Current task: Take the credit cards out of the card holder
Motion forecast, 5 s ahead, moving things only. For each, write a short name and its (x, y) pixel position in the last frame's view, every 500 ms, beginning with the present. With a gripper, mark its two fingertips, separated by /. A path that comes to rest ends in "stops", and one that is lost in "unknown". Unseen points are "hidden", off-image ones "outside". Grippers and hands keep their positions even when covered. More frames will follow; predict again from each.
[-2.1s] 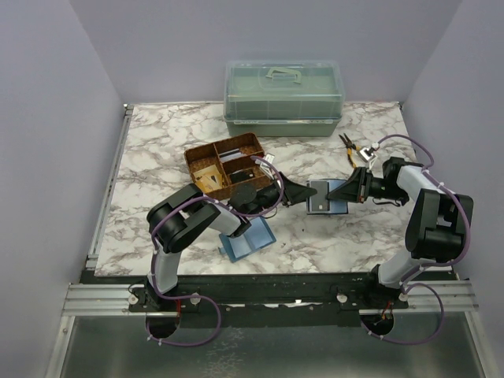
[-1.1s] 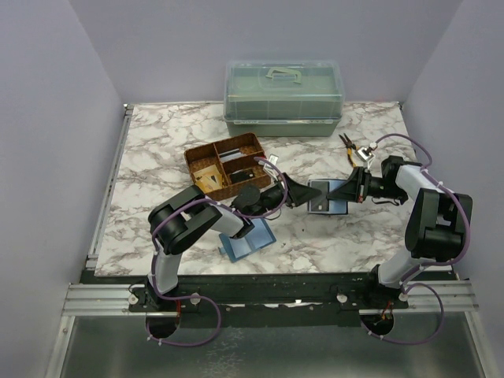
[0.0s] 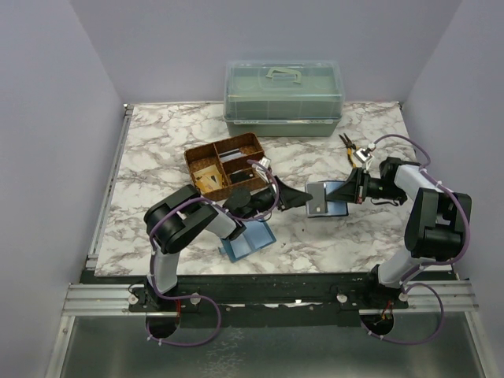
black card holder with blue sleeves: (327, 199) (326, 198) (325, 196) (323, 194) (319, 193) (316, 192) (320, 190) (319, 191) (312, 192) (308, 198) (314, 205)
black credit card: (316, 198) (317, 197) (318, 195) (313, 194) (313, 193) (318, 192) (317, 192) (318, 191) (320, 191) (321, 185) (323, 173)
robot's left gripper: (311, 195)/(311, 195) (308, 194)/(308, 194) (316, 191)/(316, 191) (307, 195)/(307, 195) (308, 190)/(308, 190) (317, 190)/(317, 190) (306, 191)/(306, 191) (304, 189)/(304, 189) (297, 193)/(297, 193) (292, 193)/(292, 193) (296, 203)/(296, 203)
robot's right gripper: (326, 196)/(326, 196) (327, 196)/(326, 196) (326, 196)/(326, 196) (325, 196)/(325, 196) (326, 196)/(326, 196) (326, 195)/(326, 195) (325, 196)/(325, 196) (326, 194)/(326, 194) (329, 194)/(329, 194) (329, 194)/(329, 194) (332, 178)/(332, 178)

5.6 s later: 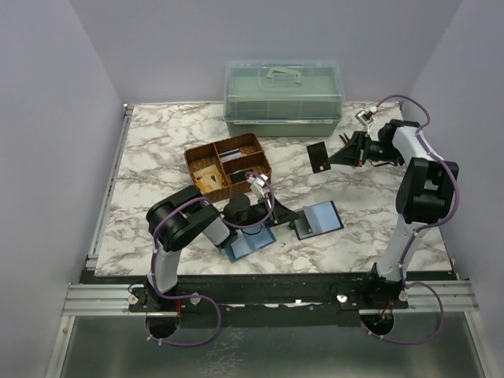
black credit card: (318, 158) (317, 169) (313, 176) (310, 182) (282, 165) (249, 166) (239, 174) stops
robot's left gripper: (298, 215)/(299, 215) (289, 205)/(299, 205) (298, 180)/(305, 179) (311, 183)/(311, 183) (281, 176)/(281, 176) (242, 164)/(242, 164) (235, 173)/(235, 173) (238, 178)/(239, 179) (238, 166)/(242, 172) (227, 152)/(249, 167) (188, 156)/(211, 155)
robot's right gripper: (327, 160)/(327, 160) (325, 171)/(325, 171) (323, 179)/(323, 179) (322, 182)/(321, 182) (326, 183)/(325, 182) (328, 192)/(330, 188) (328, 192)/(330, 188) (327, 193)/(329, 189) (327, 193)/(329, 189) (328, 193)/(330, 188) (340, 181)/(353, 171)

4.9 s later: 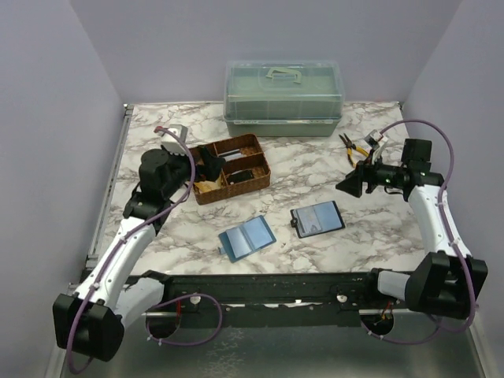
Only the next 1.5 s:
robot's left gripper: (201, 157)/(225, 159) (160, 164)/(178, 153) stops
robot's right gripper: (337, 185)/(346, 176) (352, 157)/(374, 148) (360, 139)/(384, 134) (362, 133)/(387, 132)

